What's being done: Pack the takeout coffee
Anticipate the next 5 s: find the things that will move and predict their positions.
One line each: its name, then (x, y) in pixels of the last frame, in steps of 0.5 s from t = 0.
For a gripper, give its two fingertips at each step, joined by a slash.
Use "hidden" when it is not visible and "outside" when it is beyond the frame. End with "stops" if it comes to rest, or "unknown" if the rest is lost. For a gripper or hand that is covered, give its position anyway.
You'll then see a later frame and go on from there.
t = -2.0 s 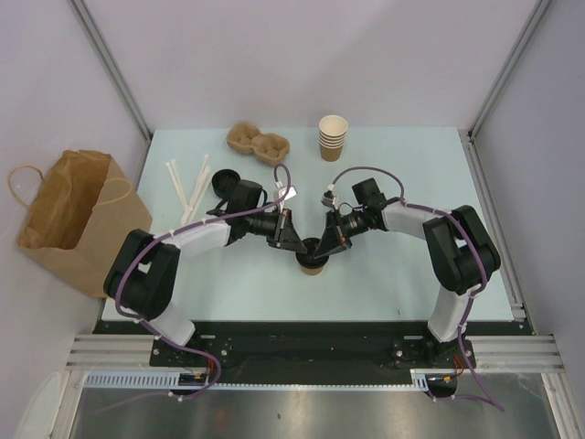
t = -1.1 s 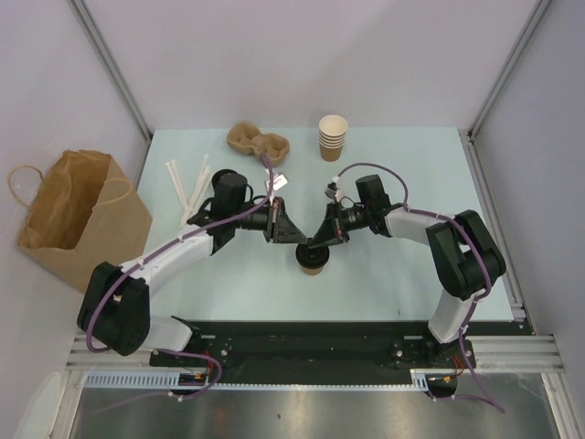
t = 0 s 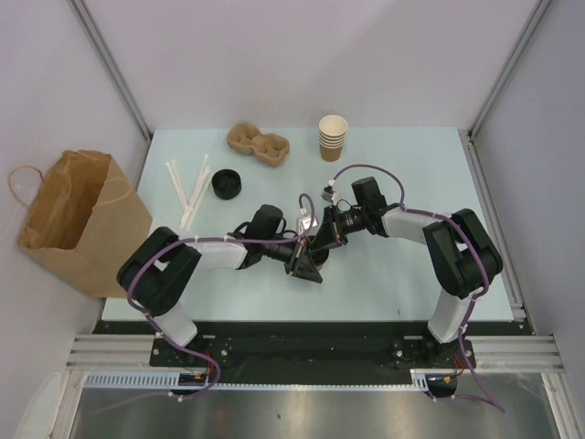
robot's left gripper: (322, 279)/(322, 279) (323, 244)/(323, 244) (316, 276)/(316, 276) (321, 239)/(321, 239) (316, 257)/(316, 257) (311, 240)/(312, 242) (305, 237)/(307, 241) (310, 247)/(312, 252) stops
robot's right gripper: (308, 250)/(308, 250) (308, 250)/(308, 250) (308, 250)/(308, 250) (308, 250)/(308, 250) (307, 250)/(307, 250) (304, 248)/(305, 249) (311, 233)/(313, 234) (322, 241)/(325, 241) (330, 242)/(332, 242) (322, 253)/(324, 253) (324, 247)/(330, 248)

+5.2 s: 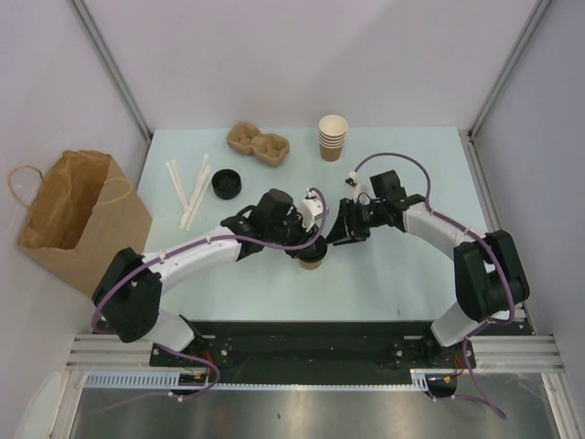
brown coffee cup with black lid: (311, 252) (311, 252) (311, 252) (311, 252) (301, 239) (278, 209) (261, 187) stops
robot's left gripper: (310, 242)/(315, 250) (309, 216)/(326, 241) (299, 231)/(317, 253) (300, 234)/(318, 255) (295, 230)/(311, 247) (254, 180)/(275, 191) (248, 176)/(269, 186) (247, 168)/(271, 179) (259, 114)/(274, 122) (275, 145)/(284, 149) (283, 145)/(289, 148)
robot's right gripper: (325, 242)/(332, 243) (330, 227)/(346, 231) (338, 225)/(354, 230) (342, 222)/(358, 228) (343, 219)/(359, 225) (342, 210)/(357, 217) (342, 202)/(358, 207) (342, 200)/(358, 205) (351, 191)/(369, 195) (357, 192)/(376, 195) (357, 191)/(377, 195)

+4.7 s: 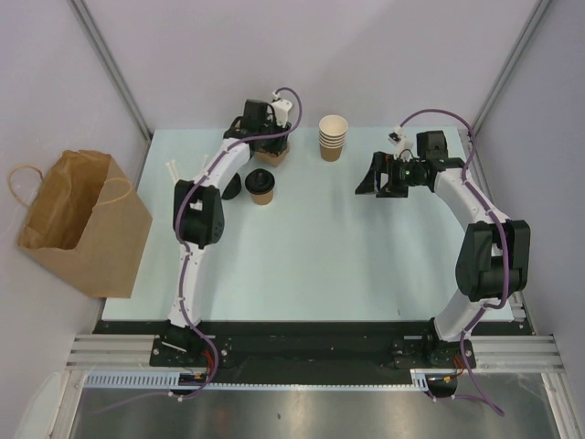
robot's left gripper: (279, 143)/(287, 147) (284, 147)/(288, 150) (286, 149)/(286, 149) (282, 149)/(287, 151) (285, 150)/(285, 150) (289, 147)/(289, 147) (286, 135)/(294, 138) (272, 143)/(278, 147) (261, 151)/(264, 155) (264, 151)/(267, 156) (266, 155)/(269, 160)

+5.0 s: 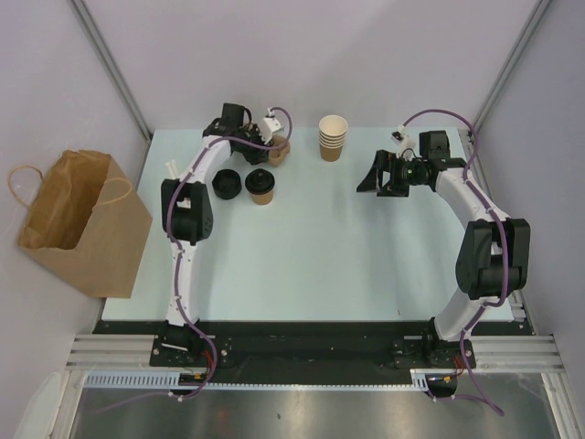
robot's left gripper: (266, 155)/(269, 160) (271, 154)/(274, 160) (273, 156)/(274, 158) (277, 156)/(277, 158) (277, 156)/(278, 159) (284, 159)/(284, 159) (289, 160)/(289, 160) (288, 154)/(288, 154) (287, 143)/(287, 143) (285, 131)/(285, 131) (280, 134)/(284, 144)

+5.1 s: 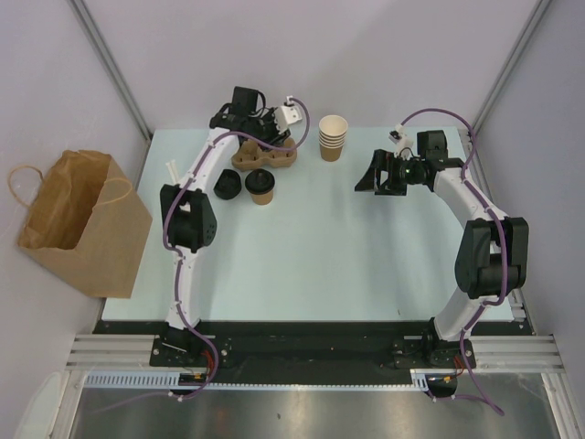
brown pulp cup carrier: (265, 153) (265, 153) (265, 153) (265, 153) (265, 153) (265, 153) (265, 152) (265, 147) (267, 145) (276, 150) (282, 154)
robot's left gripper: (280, 135)/(283, 145) (283, 149)/(286, 159) (284, 151)/(287, 161) (285, 154)/(287, 160) (285, 156)/(287, 160) (286, 158)/(286, 160) (286, 157)/(286, 157) (284, 147)/(284, 147) (283, 134)/(283, 134) (286, 120)/(286, 120) (285, 127)/(289, 150)

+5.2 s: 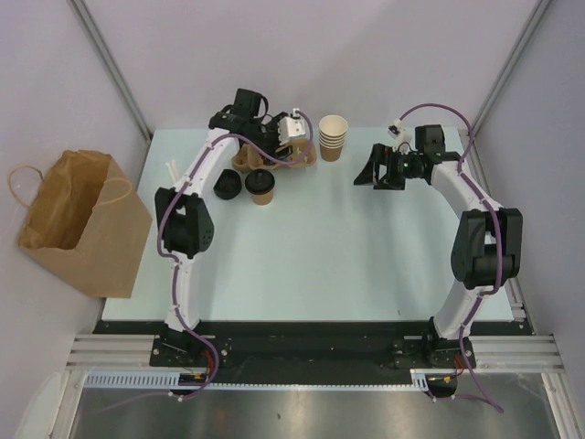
brown pulp cup carrier: (282, 154) (282, 154) (284, 154) (285, 153) (282, 145) (260, 123) (234, 178) (236, 233) (232, 233) stops
robot's left gripper: (285, 140)/(288, 161) (282, 149)/(285, 166) (278, 157)/(280, 166) (279, 160)/(279, 160) (277, 149)/(277, 149) (244, 123)/(244, 123) (220, 196)/(220, 196) (224, 234)/(224, 234) (219, 229)/(217, 254) (177, 140)/(201, 168) (88, 153)/(131, 161)
robot's right gripper: (355, 183)/(373, 187) (355, 183)/(374, 187) (356, 183)/(374, 187) (357, 182)/(375, 186) (357, 182)/(375, 186) (357, 174)/(376, 177) (348, 175)/(367, 176) (350, 175)/(370, 175) (351, 174)/(371, 173) (351, 160)/(371, 159) (349, 160)/(368, 159)

